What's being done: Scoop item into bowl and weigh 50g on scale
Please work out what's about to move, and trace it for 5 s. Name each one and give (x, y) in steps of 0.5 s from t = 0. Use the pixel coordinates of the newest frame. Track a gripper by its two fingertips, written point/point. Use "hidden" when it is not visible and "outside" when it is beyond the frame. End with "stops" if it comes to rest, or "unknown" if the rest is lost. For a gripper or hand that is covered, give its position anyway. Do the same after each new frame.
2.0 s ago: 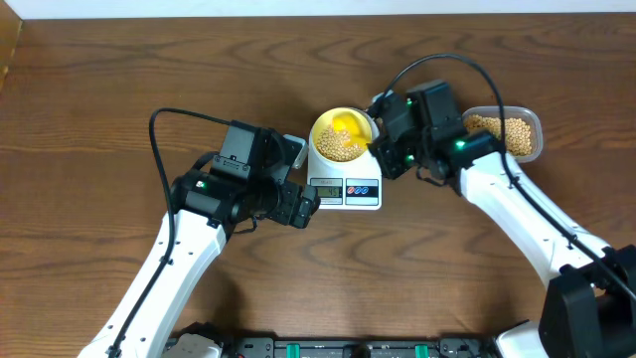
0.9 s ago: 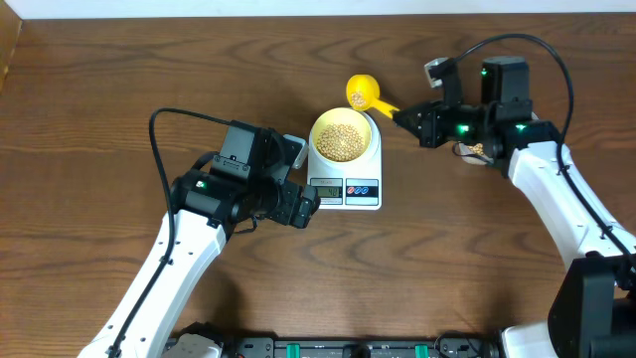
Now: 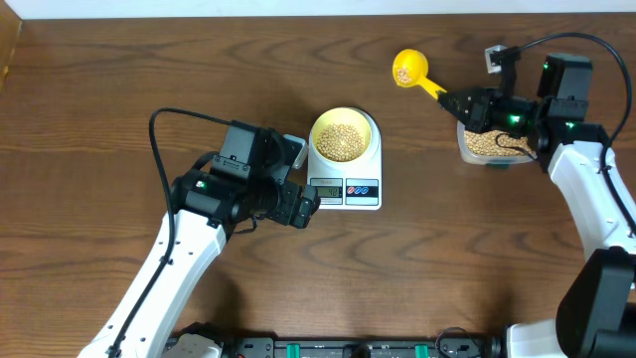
yellow measuring scoop: (417, 76) (448, 68) (418, 76) (396, 92) (387, 95) (383, 96) (373, 104) (362, 112) (357, 120) (356, 123) (353, 124)
robot's right gripper: (442, 98)/(442, 98) (470, 93)/(470, 93) (440, 101)/(440, 101) (410, 117)/(410, 117) (412, 117)/(412, 117) (410, 110)/(410, 110) (398, 116)/(398, 116) (378, 132)/(378, 132) (382, 138)/(382, 138) (381, 138)/(381, 138) (377, 141)/(377, 141)

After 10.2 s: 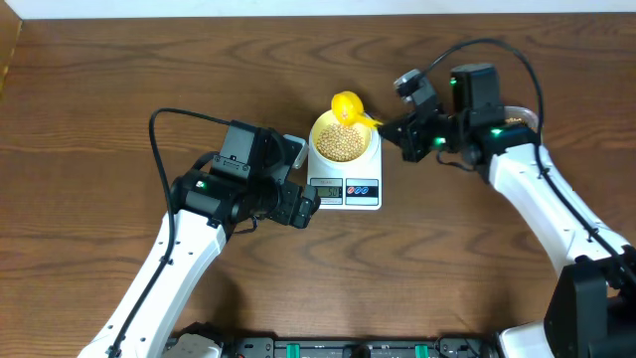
yellow measuring scoop: (357, 113) (377, 96) (397, 79) (429, 86) (467, 103) (503, 116) (530, 126) (521, 130) (458, 85) (423, 96) (387, 108)
robot's right gripper: (383, 128)/(383, 128) (418, 102)/(418, 102) (422, 97)/(422, 97) (459, 96)/(459, 96) (496, 120)/(496, 120) (535, 134)/(535, 134) (533, 149)/(533, 149) (529, 148)/(529, 148) (471, 105)/(471, 105) (406, 90)/(406, 90) (376, 130)/(376, 130)

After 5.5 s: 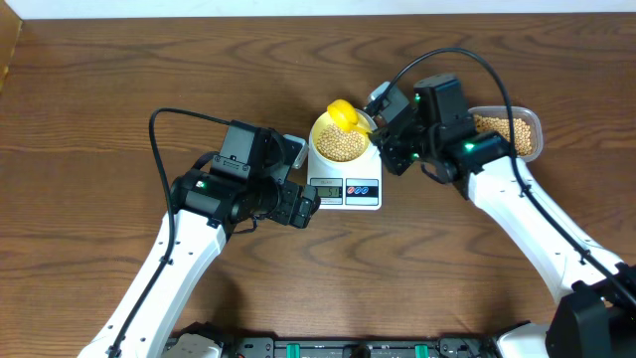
yellow measuring scoop: (352, 120) (349, 128) (349, 132) (347, 133) (345, 134) (344, 135) (342, 139) (346, 133) (354, 121) (367, 107) (395, 96)
robot's right gripper: (372, 138)/(372, 138) (372, 143)/(372, 143) (369, 148)/(369, 148) (369, 148)/(369, 148) (367, 150)/(367, 150) (366, 152)/(366, 152) (363, 155)/(363, 155) (370, 150)/(370, 150) (376, 139)/(376, 139) (391, 125)/(391, 125) (400, 108)/(400, 108)

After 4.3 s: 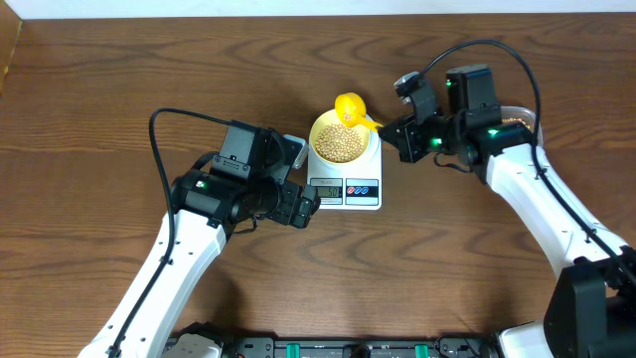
yellow measuring scoop: (359, 114) (378, 100) (413, 91) (448, 82) (486, 86) (521, 129) (528, 132) (524, 133) (511, 140) (506, 144) (505, 145)
robot's right gripper: (383, 131)/(383, 131) (399, 118)/(399, 118) (406, 103)/(406, 103) (458, 89)/(458, 89) (505, 114)/(505, 114) (533, 150)/(533, 150) (536, 154)/(536, 154) (530, 151)/(530, 151) (511, 152)/(511, 152) (506, 156)/(530, 171) (509, 159)/(554, 184)

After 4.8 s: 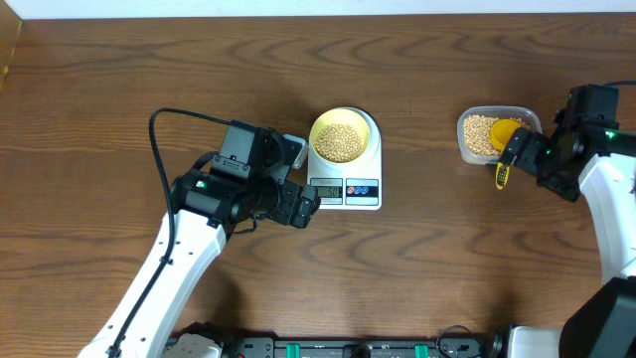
robot's right gripper: (506, 155)/(551, 180) (522, 143)/(571, 167) (536, 119)/(594, 131) (559, 114)/(618, 127) (542, 143)/(590, 169) (538, 150)/(584, 179) (538, 150)/(584, 179) (538, 150)/(584, 179) (538, 150)/(584, 179) (539, 154)/(584, 183) (542, 165)/(596, 191)

